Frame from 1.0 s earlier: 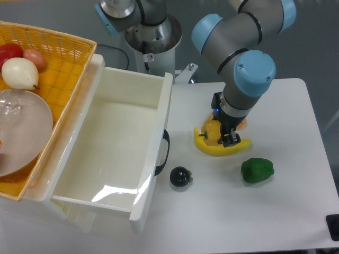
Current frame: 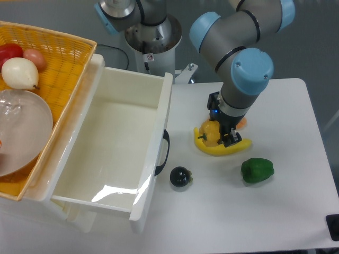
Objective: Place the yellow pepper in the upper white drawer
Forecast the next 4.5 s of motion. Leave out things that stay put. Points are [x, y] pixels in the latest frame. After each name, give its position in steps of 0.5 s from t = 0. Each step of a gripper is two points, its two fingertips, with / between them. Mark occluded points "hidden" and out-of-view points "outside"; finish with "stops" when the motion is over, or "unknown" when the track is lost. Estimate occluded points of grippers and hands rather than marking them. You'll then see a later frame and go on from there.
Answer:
yellow bell pepper: [211, 133] [206, 131] [204, 122] [192, 114] [165, 113] [143, 114] [137, 125] [137, 142] [138, 158] [137, 147]
gripper: [217, 132]/[217, 132] [211, 133]/[211, 133] [208, 120]/[208, 120] [197, 111]/[197, 111] [165, 111]/[163, 110] [145, 112]/[143, 111] [138, 117]/[134, 114] [152, 123]/[124, 104] [157, 124]/[127, 103] [183, 129]/[154, 108]

